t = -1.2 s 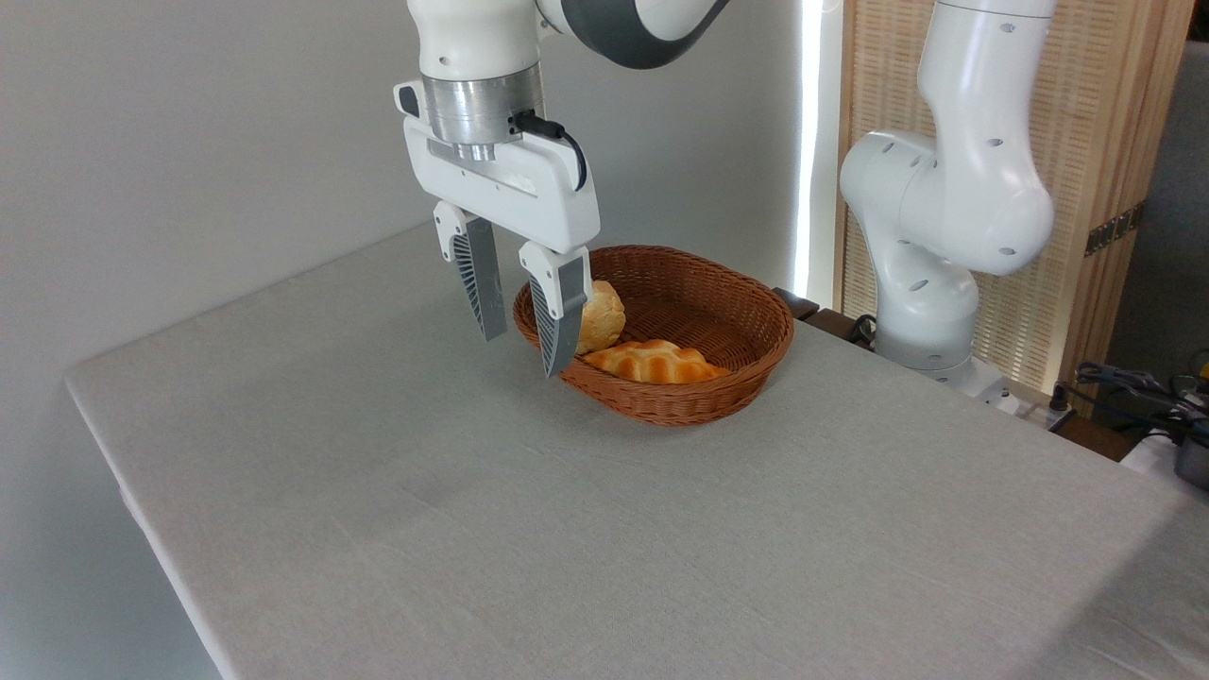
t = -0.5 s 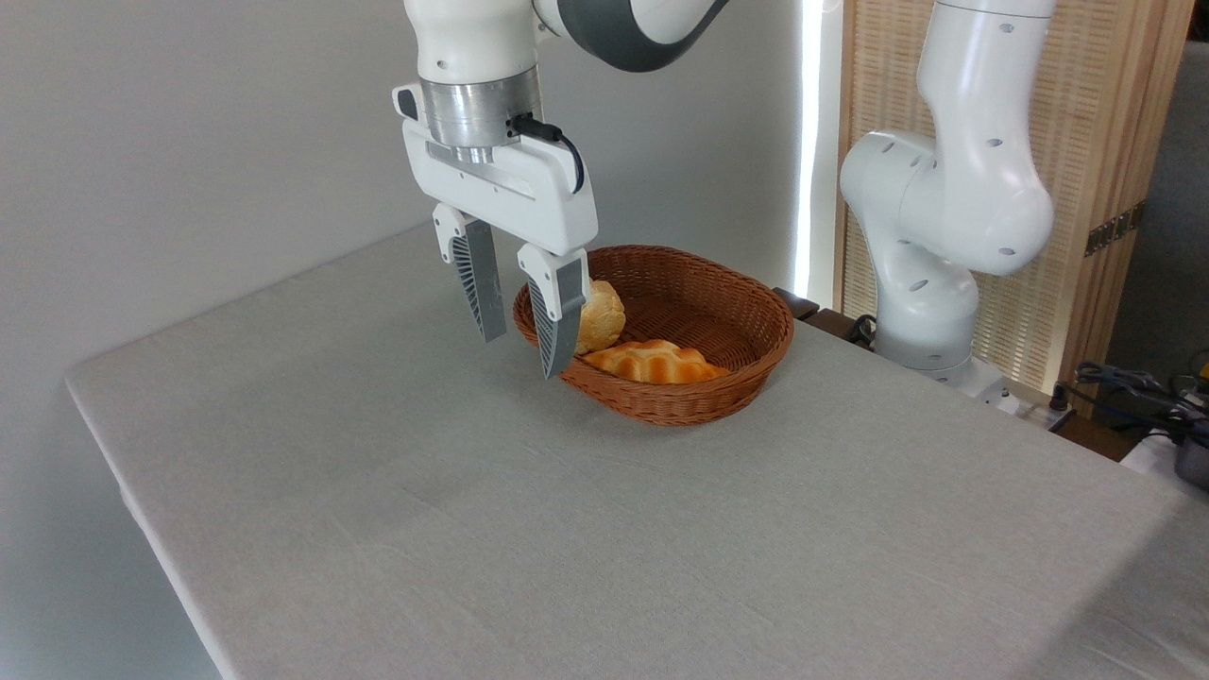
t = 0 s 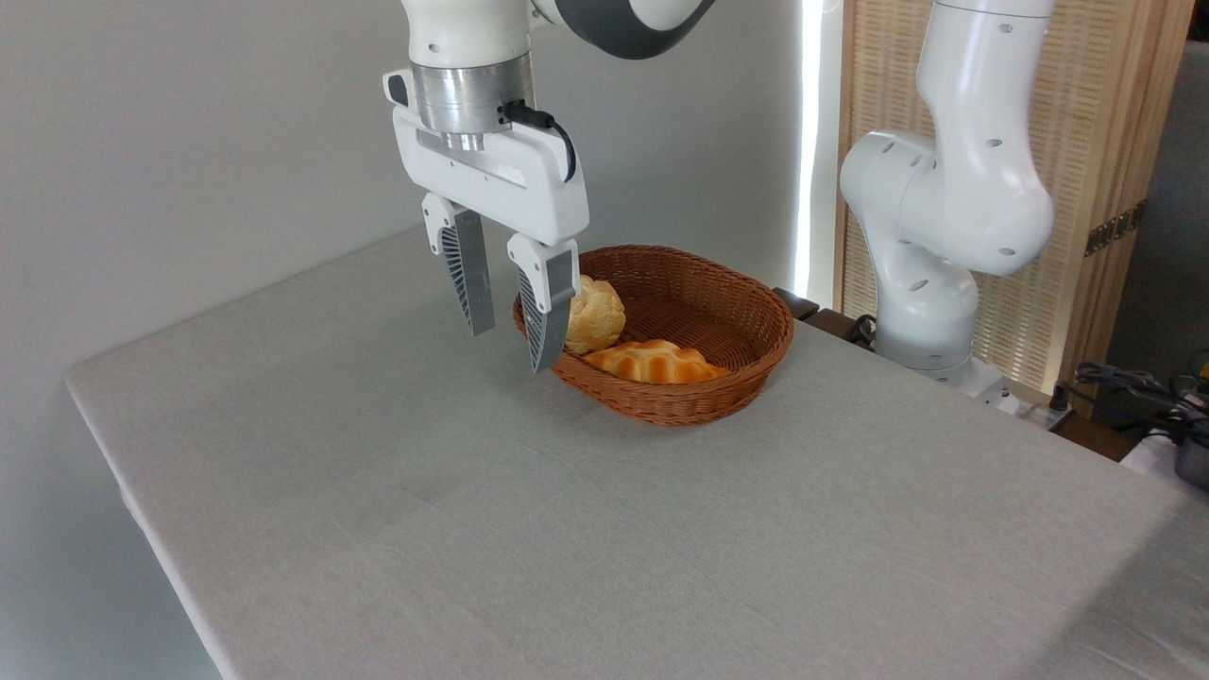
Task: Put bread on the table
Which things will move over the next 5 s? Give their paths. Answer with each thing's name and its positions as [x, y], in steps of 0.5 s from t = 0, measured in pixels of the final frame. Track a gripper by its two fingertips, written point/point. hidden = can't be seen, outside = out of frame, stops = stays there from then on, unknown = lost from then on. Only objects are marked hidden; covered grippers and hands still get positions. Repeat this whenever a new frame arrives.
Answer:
round bread roll: [587, 315] [587, 315] [587, 315] [587, 315] [587, 315] [587, 315] [587, 315] [587, 315] [533, 305] [476, 314] [448, 380]
robot gripper: [480, 334]/[540, 372] [480, 337]/[538, 375] [487, 319]/[535, 357] [525, 288]/[564, 323] [564, 281]/[596, 315] [576, 290]/[603, 320] [580, 299]/[600, 322] [584, 308]/[597, 323] [529, 295]/[543, 310] [472, 302]/[487, 318] [450, 348]/[471, 368]

